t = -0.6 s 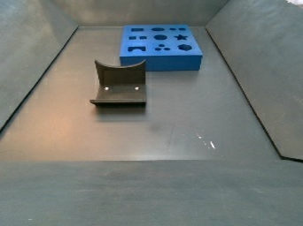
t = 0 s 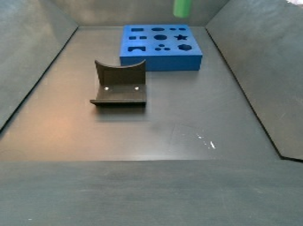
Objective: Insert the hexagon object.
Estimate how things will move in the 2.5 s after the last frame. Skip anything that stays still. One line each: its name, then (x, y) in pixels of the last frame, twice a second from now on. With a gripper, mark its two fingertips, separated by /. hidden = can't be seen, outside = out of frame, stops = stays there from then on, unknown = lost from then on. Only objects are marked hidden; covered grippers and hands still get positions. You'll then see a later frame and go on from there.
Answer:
green hexagonal peg: (183, 1) (187, 15) (189, 26) (188, 31) (189, 36) (187, 42)
robot gripper: outside outside (182, 22)/(198, 23) (181, 26)/(196, 28) (182, 32)/(197, 34) (180, 39)/(195, 41)

